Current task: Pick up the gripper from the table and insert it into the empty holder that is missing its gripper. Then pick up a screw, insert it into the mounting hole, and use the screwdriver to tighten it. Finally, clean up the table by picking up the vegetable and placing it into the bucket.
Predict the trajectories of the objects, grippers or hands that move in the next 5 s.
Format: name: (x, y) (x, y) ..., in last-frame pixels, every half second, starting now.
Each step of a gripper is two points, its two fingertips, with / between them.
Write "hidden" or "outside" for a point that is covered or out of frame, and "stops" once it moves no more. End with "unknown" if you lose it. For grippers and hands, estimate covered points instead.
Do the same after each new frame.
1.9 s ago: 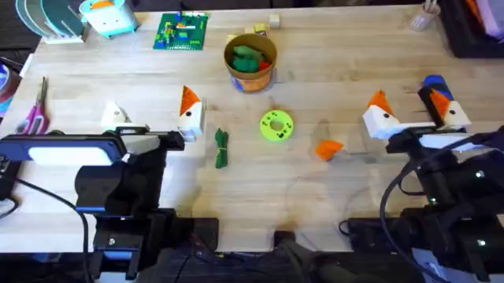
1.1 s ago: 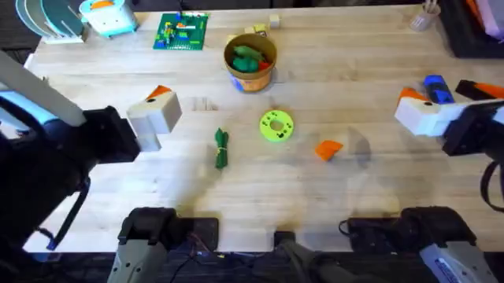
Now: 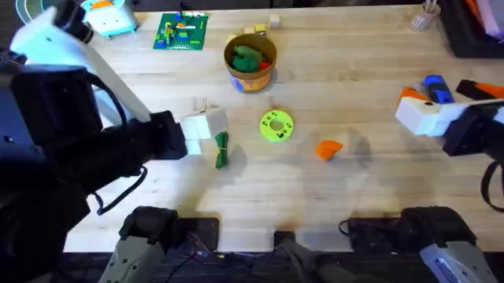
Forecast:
left gripper: (117, 108)/(215, 108) (129, 73)/(227, 85) (142, 37)/(239, 61) (151, 55)/(242, 85) (187, 90)/(257, 122) (199, 99)/(262, 132) (208, 103)/(266, 141) (227, 116)/(278, 169) (236, 123)/(280, 184) stops
right gripper: (405, 89)/(460, 83) (405, 89)/(460, 83) (405, 89)/(460, 83) (405, 89)/(460, 83) (405, 89)/(460, 83) (405, 89)/(460, 83) (405, 89)/(460, 83) (397, 96)/(449, 89) (363, 125)/(402, 112) (346, 135)/(374, 123) (330, 145)/(346, 135)

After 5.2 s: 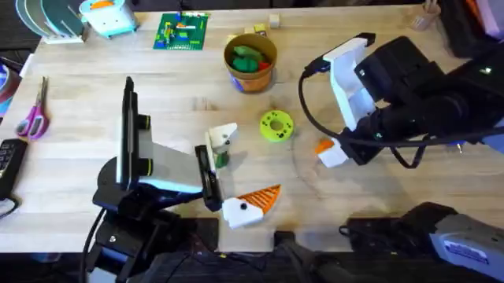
orange gripper finger: (328, 148) (325, 117) (278, 123) (257, 129) (240, 131) (225, 123) (218, 121) (218, 121) (218, 121) (224, 124) (229, 126)
left gripper: (236, 123)/(280, 184) (236, 123)/(280, 184) (236, 123)/(280, 184) (234, 121)/(280, 181) (229, 117)/(278, 172) (216, 109)/(272, 154) (211, 108)/(269, 146) (210, 108)/(269, 144) (213, 108)/(270, 147) (228, 114)/(273, 153) (243, 120)/(275, 159)
right gripper: (322, 149)/(333, 140) (321, 117)/(326, 112) (278, 122)/(280, 124) (261, 126)/(264, 131) (248, 125)/(252, 131) (231, 115)/(235, 123) (217, 112)/(223, 121) (215, 112)/(221, 121) (216, 110)/(224, 122) (238, 93)/(252, 104) (260, 75)/(280, 86)

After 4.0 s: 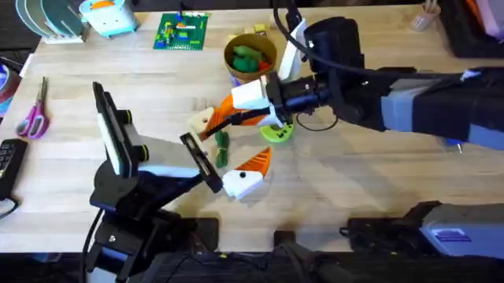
orange gripper finger: (218, 121) (223, 124) (228, 126) (232, 128) stops
lime green ring-shaped screw holder: (276, 126) (276, 126) (276, 126) (276, 126) (276, 126) (276, 126) (276, 126) (278, 124) (283, 121) (289, 119) (298, 119)
left gripper: (212, 108)/(270, 146) (227, 114)/(273, 152) (242, 119)/(275, 159) (254, 124)/(277, 164) stops
right gripper: (215, 111)/(222, 123) (237, 94)/(250, 105) (259, 77)/(278, 87) (278, 71)/(301, 78) (282, 113)/(297, 107) (274, 142)/(284, 133) (277, 140)/(283, 133) (280, 136)/(283, 132) (286, 133)/(289, 129) (292, 130)/(295, 126) (295, 126)/(298, 122)

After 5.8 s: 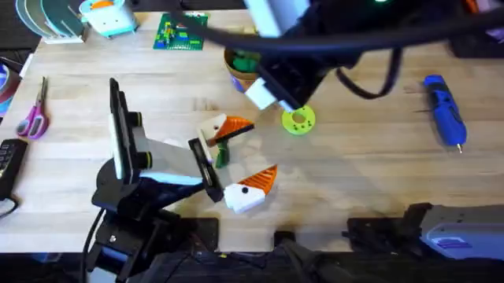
orange gripper finger: (232, 128) (233, 128) (234, 130) (234, 130) (235, 131) (236, 131) (238, 137) (245, 149) stops
small black screw: hidden hidden hidden hidden hidden hidden (222, 134) (226, 148) stops
left gripper: (254, 124)/(277, 164) (254, 125)/(277, 164) (256, 127)/(278, 168) (256, 128)/(278, 168) (257, 129)/(278, 168) (257, 130)/(278, 168) (260, 135)/(275, 163) (266, 146)/(268, 150) stops
right gripper: (257, 97)/(261, 94) (218, 122)/(221, 119) (215, 129)/(219, 126) (223, 129)/(228, 124) (249, 122)/(263, 110) (275, 115)/(297, 95) (303, 112)/(336, 76) (316, 138)/(353, 83) (342, 110)/(378, 75) (377, 82)/(414, 64) (408, 81)/(441, 71)

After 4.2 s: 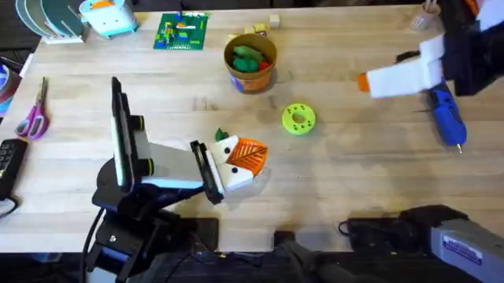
blue electric screwdriver: (446, 112) (446, 112) (446, 112) (446, 112) (446, 112) (444, 112) (444, 110) (446, 105) (453, 43) (361, 22) (260, 38)
right gripper: (359, 82)/(398, 61) (389, 81)/(425, 67) (420, 81)/(452, 73) (416, 90)/(451, 81) (412, 98)/(451, 90) (418, 97)/(448, 91) (426, 93)/(449, 89) (432, 86)/(456, 84) (445, 20)/(469, 18) (360, 3)/(376, 0) (247, 21)/(260, 4)

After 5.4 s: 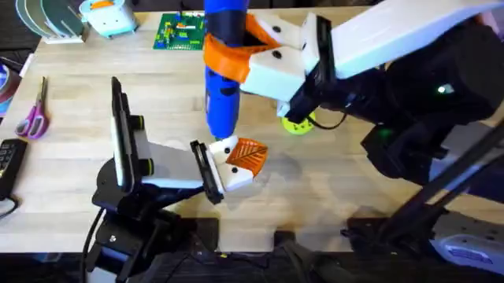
blue electric screwdriver: (224, 57) (224, 62) (223, 67) (222, 70) (224, 64) (227, 64) (223, 65) (226, 64) (226, 65) (237, 55) (280, 24)
right gripper: (206, 49)/(216, 20) (206, 53)/(214, 23) (205, 58)/(213, 28) (204, 62)/(212, 33) (207, 55)/(216, 25) (209, 52)/(218, 22) (206, 56)/(215, 27) (210, 52)/(219, 25) (210, 53)/(219, 28) (222, 42)/(231, 19) (269, 5)/(280, 0)

